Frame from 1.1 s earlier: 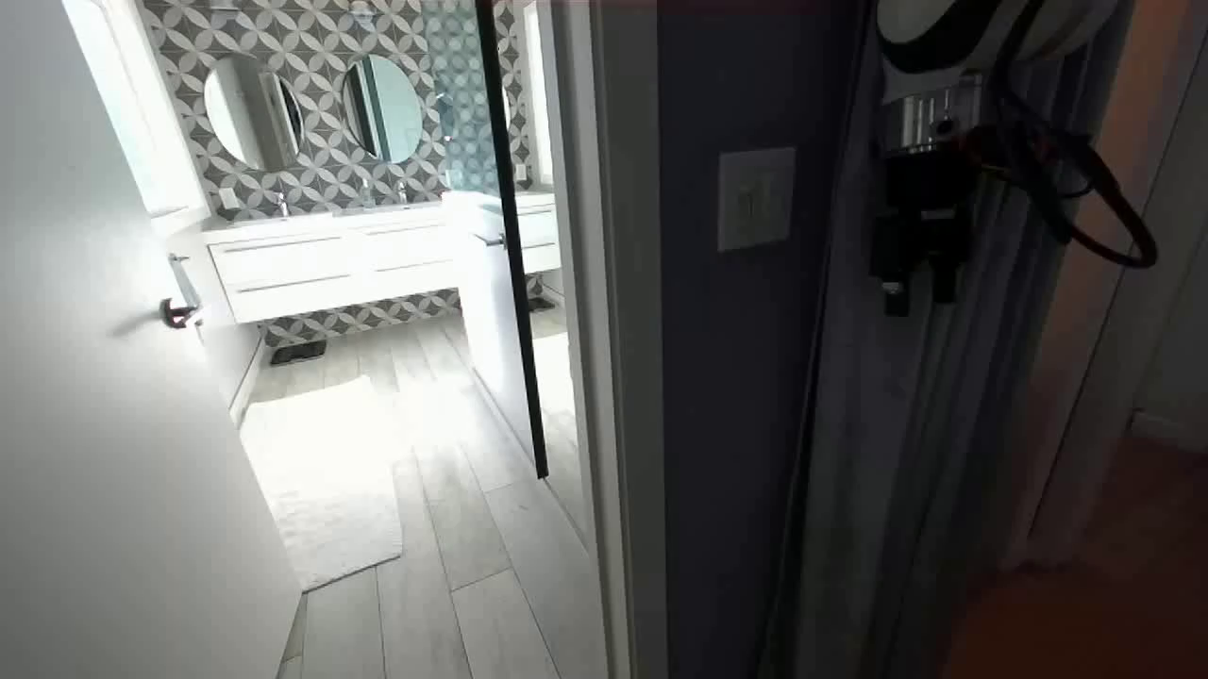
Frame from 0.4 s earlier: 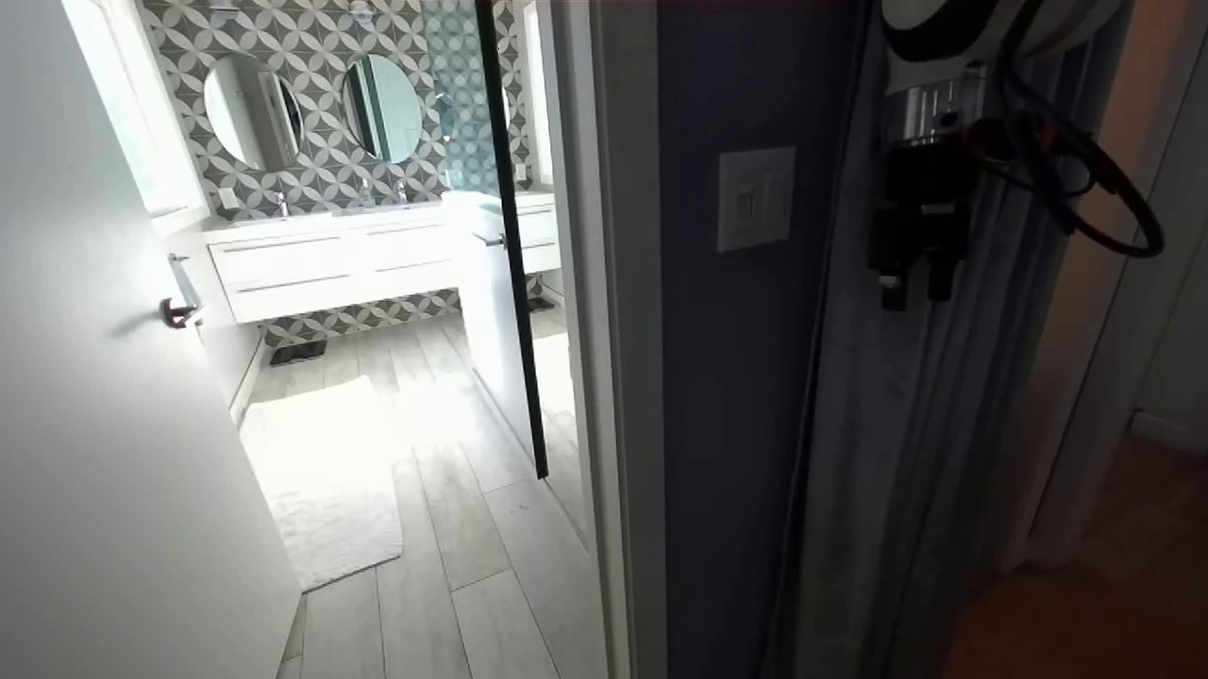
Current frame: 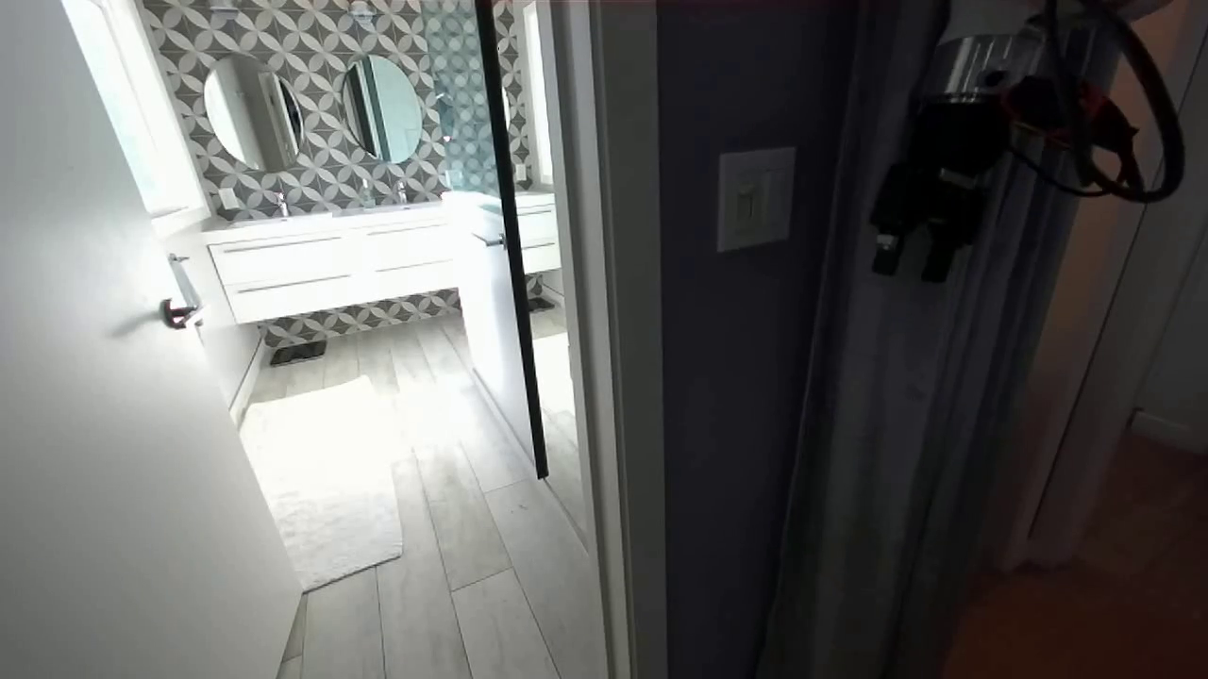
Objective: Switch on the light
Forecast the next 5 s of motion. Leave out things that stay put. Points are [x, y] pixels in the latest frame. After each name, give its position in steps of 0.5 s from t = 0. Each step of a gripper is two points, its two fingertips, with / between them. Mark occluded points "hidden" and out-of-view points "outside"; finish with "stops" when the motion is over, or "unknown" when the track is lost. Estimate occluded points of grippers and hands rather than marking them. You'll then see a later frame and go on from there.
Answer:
black robot gripper: [883, 272]/[932, 279] [840, 220]/[894, 253] [808, 187]/[849, 223] [800, 178]/[818, 200] [799, 174]/[796, 187] [791, 168]/[784, 176] [789, 171]/[782, 179] [783, 175]/[776, 185] [784, 177]/[777, 186] [799, 185]/[803, 195] [809, 188]/[843, 212]

